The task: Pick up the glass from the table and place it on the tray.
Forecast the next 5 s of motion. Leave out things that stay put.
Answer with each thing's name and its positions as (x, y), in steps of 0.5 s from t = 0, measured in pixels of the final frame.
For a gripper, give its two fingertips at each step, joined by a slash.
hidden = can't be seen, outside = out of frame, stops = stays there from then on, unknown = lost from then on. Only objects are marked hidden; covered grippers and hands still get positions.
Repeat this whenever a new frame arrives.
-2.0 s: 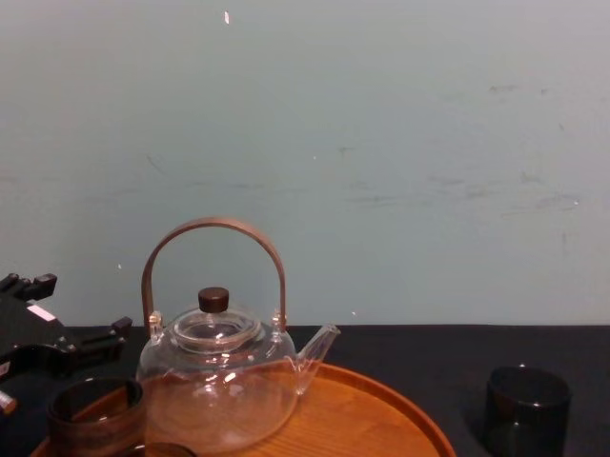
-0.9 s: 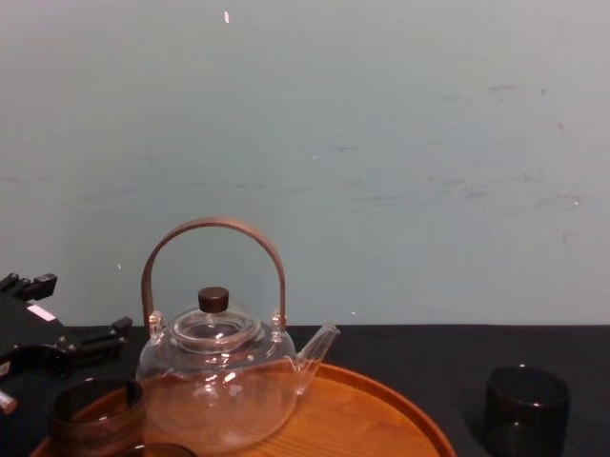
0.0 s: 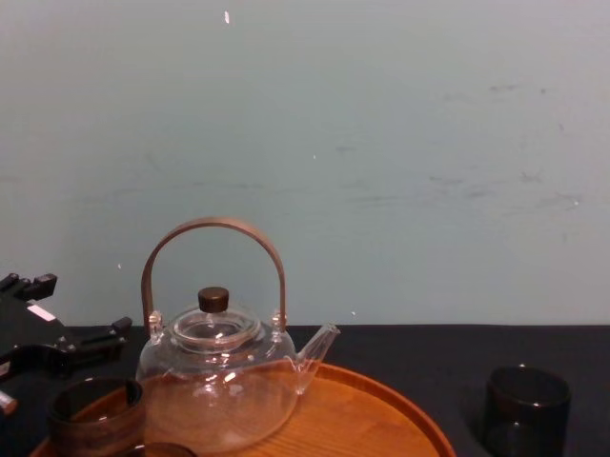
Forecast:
smoky glass cup: hidden hidden (606, 455) (544, 425) (460, 404) (373, 419) (334, 445) (327, 455) stops
right gripper: outside outside outside (496, 434)/(524, 368) (434, 425)/(466, 360) (343, 442)/(380, 372) (303, 455)/(341, 404) (296, 455)/(334, 429) (297, 455)/(335, 445) (297, 455)/(337, 455) (294, 455)/(338, 455)

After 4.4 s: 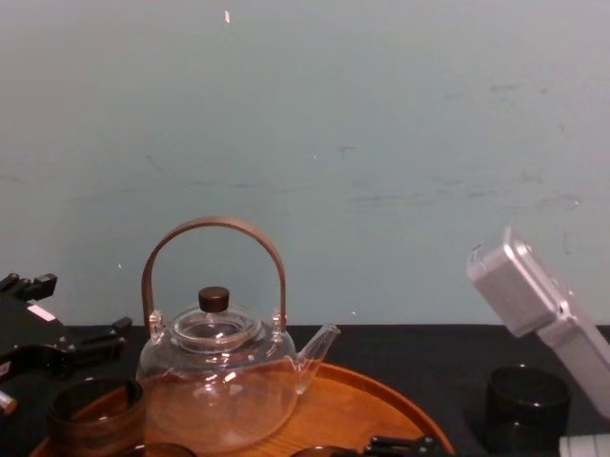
right gripper: (297, 455)/(336, 455) (294, 455)/(338, 455) (311, 455)/(347, 454) (332, 455)/(358, 450) (419, 455)/(435, 441) (501, 455)/(516, 418) (546, 448)/(575, 396) (555, 436)/(598, 389) (548, 437)/(595, 397) (531, 439)/(580, 402) (510, 437)/(559, 401)

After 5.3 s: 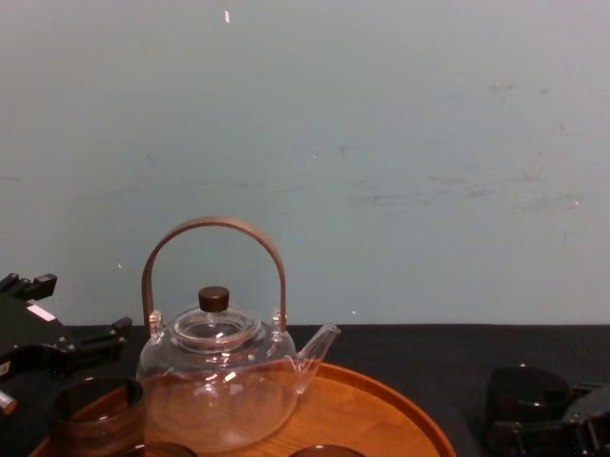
smoky glass cup: (526, 415) (526, 415) (525, 415) (526, 408) (527, 376) (495, 341) (425, 339) (377, 367) (373, 394) (373, 410) (373, 423)
right gripper: (497, 436)/(546, 399) (487, 431)/(539, 395) (490, 431)/(538, 396) (493, 422)/(538, 388) (494, 388)/(538, 353) (462, 355)/(504, 315) (392, 357)/(432, 312) (348, 387)/(386, 339) (346, 415)/(382, 367) (346, 432)/(383, 382) (349, 445)/(387, 393)

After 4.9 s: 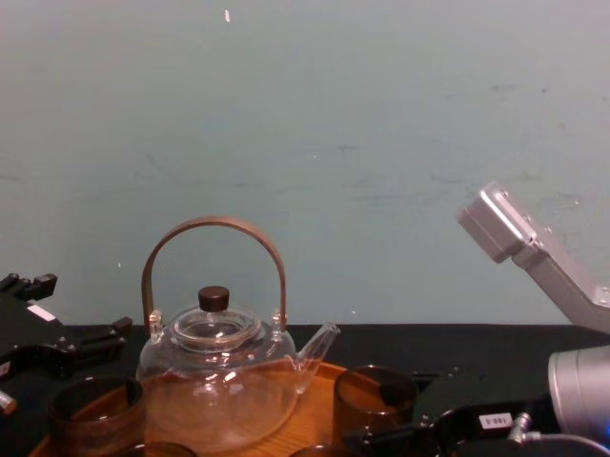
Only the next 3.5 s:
right gripper: (346, 445)/(384, 393) (362, 444)/(399, 391) (379, 444)/(414, 388) (413, 429)/(454, 372) (495, 373)/(532, 324) (552, 360)/(588, 314) (575, 357)/(608, 311) (576, 359)/(608, 312)

